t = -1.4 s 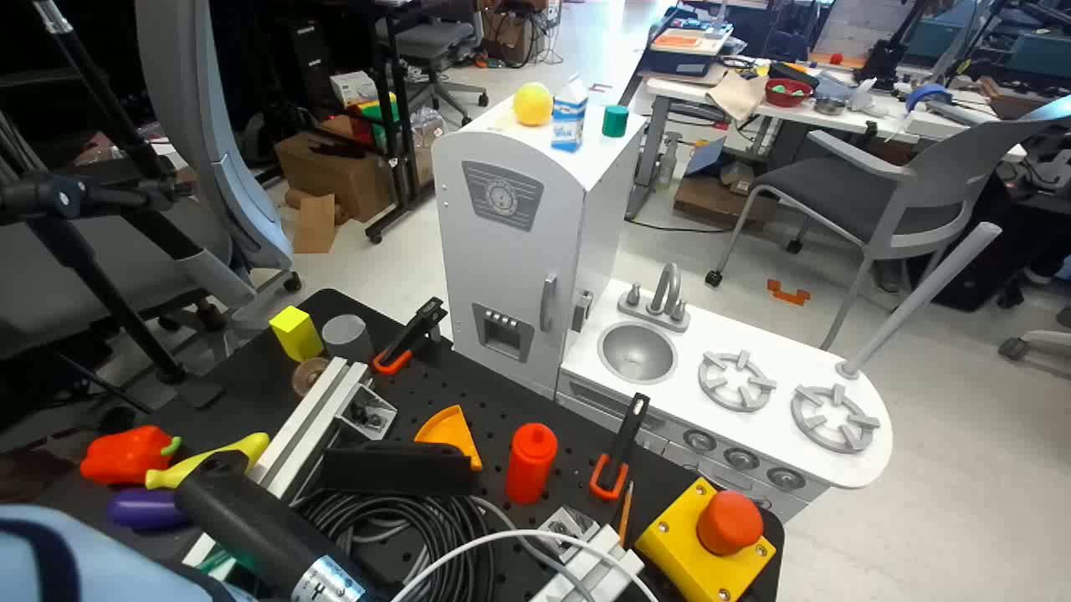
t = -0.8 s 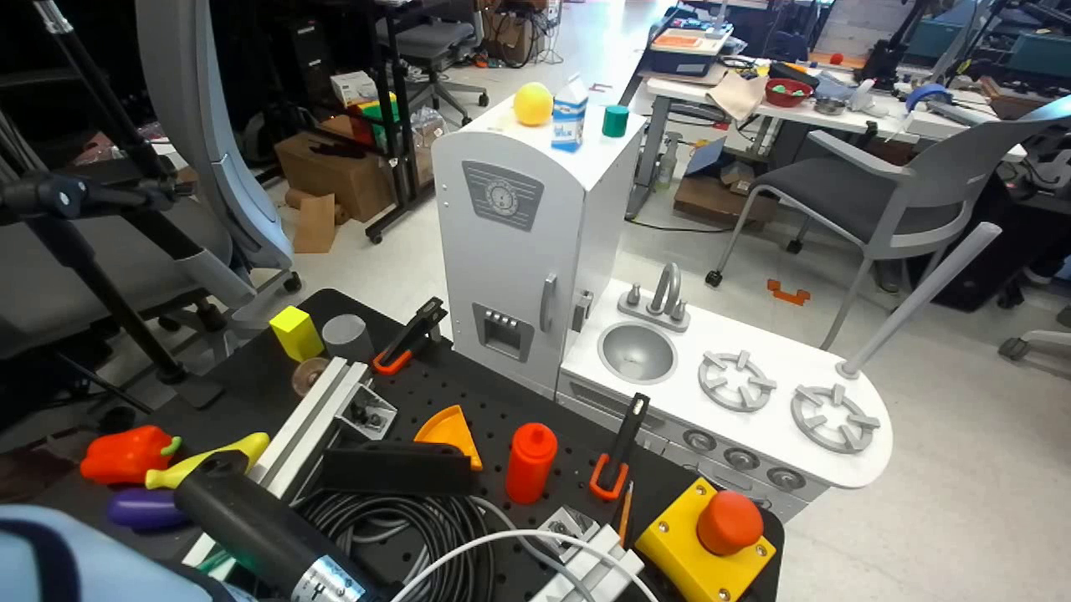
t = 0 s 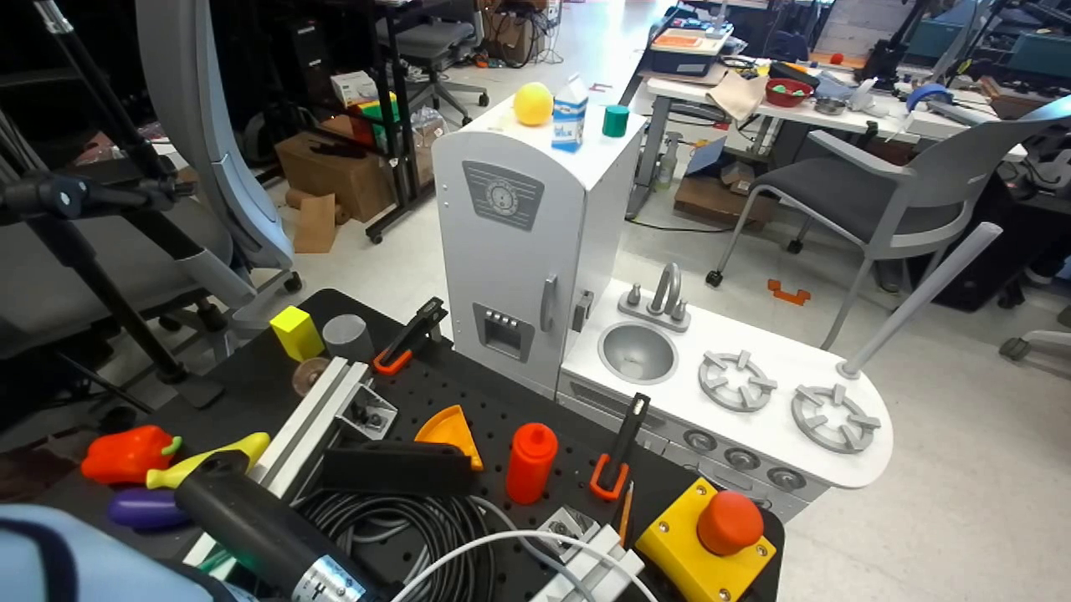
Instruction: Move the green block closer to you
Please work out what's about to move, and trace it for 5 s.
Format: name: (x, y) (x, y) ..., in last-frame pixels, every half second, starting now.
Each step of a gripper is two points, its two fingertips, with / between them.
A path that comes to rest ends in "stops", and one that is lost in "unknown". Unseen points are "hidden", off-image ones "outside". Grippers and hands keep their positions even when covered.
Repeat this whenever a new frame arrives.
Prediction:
green cylindrical block: (614, 120) (614, 120) (614, 120) (614, 120) (614, 120) (614, 120) (614, 119) (617, 106) (627, 66) (613, 32) (543, 44)
gripper: outside (701, 31)/outside (695, 68)/(657, 32) (660, 107)/(632, 74) (640, 123)/(617, 92) (633, 131)/(611, 103) (624, 137)/(609, 118) (621, 127)/(610, 115) (633, 92)/(621, 80) (627, 42)/(611, 31) (555, 53)/(537, 43)

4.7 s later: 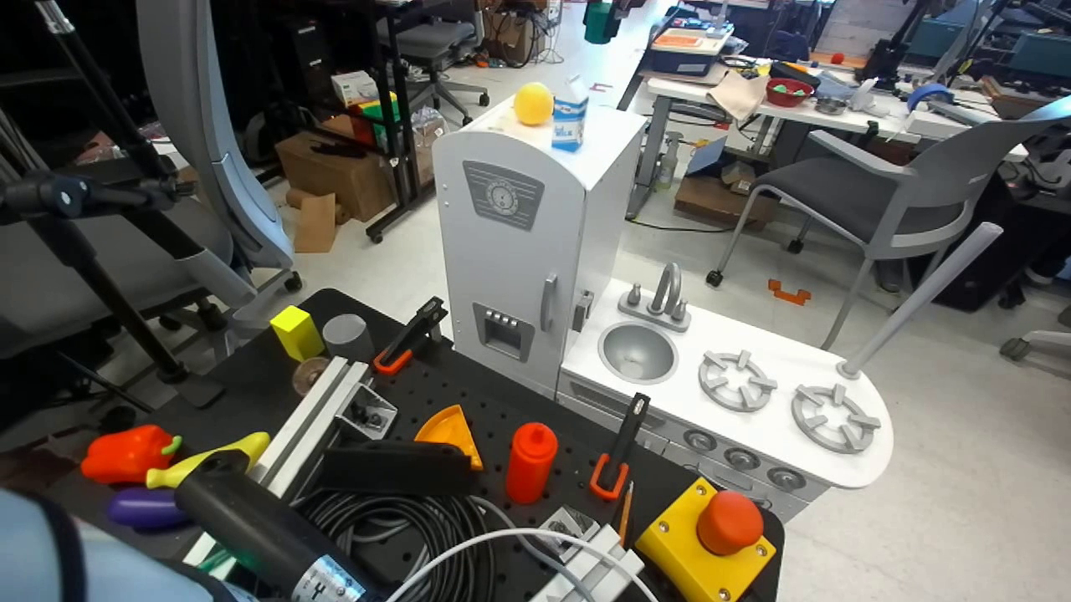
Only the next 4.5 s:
green cylindrical block: (599, 22) (519, 57) (492, 104) (507, 110) (514, 110) (516, 114) (519, 115) (530, 131) (537, 137) (537, 137)
gripper: (609, 38)/(591, 27) (530, 69)/(511, 60) (505, 115)/(487, 106) (520, 121)/(501, 112) (527, 119)/(508, 111) (528, 125)/(509, 117) (532, 123)/(513, 114) (542, 130)/(508, 116) (549, 122)/(505, 103) (554, 61)/(503, 41)

